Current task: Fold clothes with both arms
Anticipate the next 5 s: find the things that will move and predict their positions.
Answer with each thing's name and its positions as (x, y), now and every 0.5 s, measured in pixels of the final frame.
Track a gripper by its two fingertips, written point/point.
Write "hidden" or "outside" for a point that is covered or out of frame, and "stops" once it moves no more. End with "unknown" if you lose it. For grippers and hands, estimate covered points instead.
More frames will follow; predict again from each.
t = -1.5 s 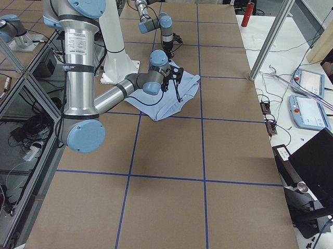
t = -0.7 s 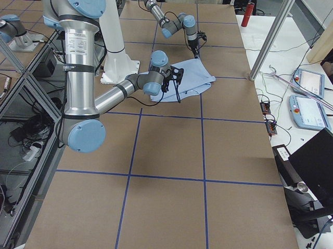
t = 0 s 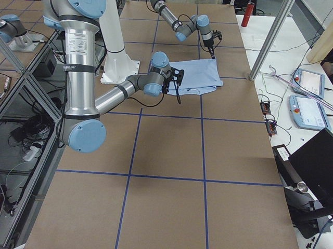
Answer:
robot's left gripper: (217, 61)/(217, 61) (220, 62)/(220, 63) (222, 56)/(222, 61) (216, 50)/(216, 56) (210, 44)/(209, 50) stops
robot's right gripper: (172, 79)/(168, 91) (173, 78)/(169, 91) (174, 79)/(172, 92) (173, 79)/(173, 90) (168, 74)/(170, 83) (160, 77)/(165, 84) (159, 80)/(163, 85) (160, 82)/(163, 85) (160, 82)/(162, 85) stops

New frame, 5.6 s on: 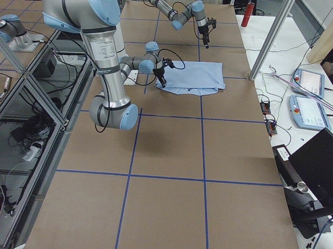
robot's left gripper: (208, 43)/(207, 49) (208, 43)/(207, 49) (209, 44)/(208, 49) (208, 45)/(207, 50) (192, 47)/(194, 50) (167, 54)/(172, 58) (156, 60)/(160, 65) (153, 62)/(157, 67) stops
robot's right gripper: (164, 87)/(164, 87) (156, 90)/(156, 90) (163, 88)/(164, 94) (172, 78)/(174, 86) (169, 71)/(169, 81) stops

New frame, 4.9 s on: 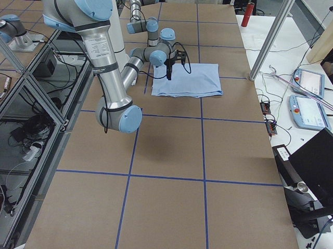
robot's right gripper: (170, 70)/(170, 80) (171, 70)/(170, 80) (171, 71)/(169, 81) (165, 72)/(161, 81) (158, 78)/(152, 86) (157, 84)/(150, 91) (157, 86)/(150, 93) (156, 86)/(150, 92) (155, 88)/(152, 92) (154, 89)/(153, 91) (156, 86)/(150, 93)

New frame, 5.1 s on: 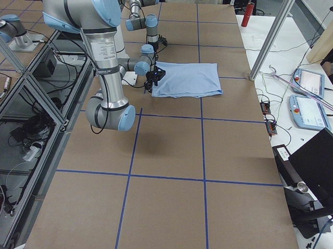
light blue garment: (187, 80) (187, 80) (187, 80) (186, 80) (186, 80) (186, 80) (186, 80) (183, 79) (178, 78) stops
robot's left gripper: (155, 65)/(155, 65) (155, 65)/(155, 65) (155, 65)/(155, 65) (155, 65)/(155, 65) (155, 65)/(155, 65) (155, 65)/(155, 65) (155, 64)/(155, 65) (153, 57)/(153, 57) (145, 52)/(145, 52) (146, 53)/(146, 53) (165, 55)/(165, 55)
robot's right gripper: (156, 86)/(150, 93) (156, 87)/(150, 94) (156, 87)/(150, 94) (156, 89)/(151, 94) (155, 89)/(151, 93) (153, 90)/(153, 91) (154, 86)/(154, 86) (151, 80)/(151, 80) (141, 69)/(141, 69) (148, 73)/(147, 73) (165, 76)/(164, 76)

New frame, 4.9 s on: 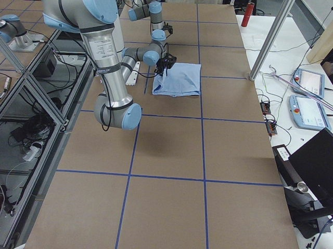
light blue garment: (176, 79) (179, 79) (181, 79) (183, 80) stops
robot's left gripper: (162, 55)/(162, 55) (174, 58)/(174, 58) (182, 58)/(182, 58) (199, 60)/(200, 61) (203, 56)/(205, 61) (201, 52)/(203, 56) (199, 49)/(201, 53) (199, 49)/(201, 53) (199, 49)/(201, 53) (200, 42)/(201, 46) (207, 20)/(206, 26)
robot's right gripper: (162, 75)/(162, 76) (174, 77)/(173, 78) (182, 79)/(182, 79) (203, 85)/(201, 87) (212, 82)/(206, 90) (203, 83)/(199, 92) (196, 86)/(193, 94) (197, 89)/(195, 97) (201, 93)/(201, 100) (214, 94)/(214, 103) (220, 114)/(222, 126)

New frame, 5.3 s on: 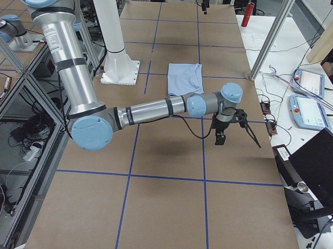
robot's left gripper: (208, 6)/(205, 12) outside outside/(192, 0) outside/(190, 2) outside/(187, 2) stops
robot's right gripper: (211, 133)/(214, 149) (195, 155)/(197, 173) (189, 160)/(191, 178) stops

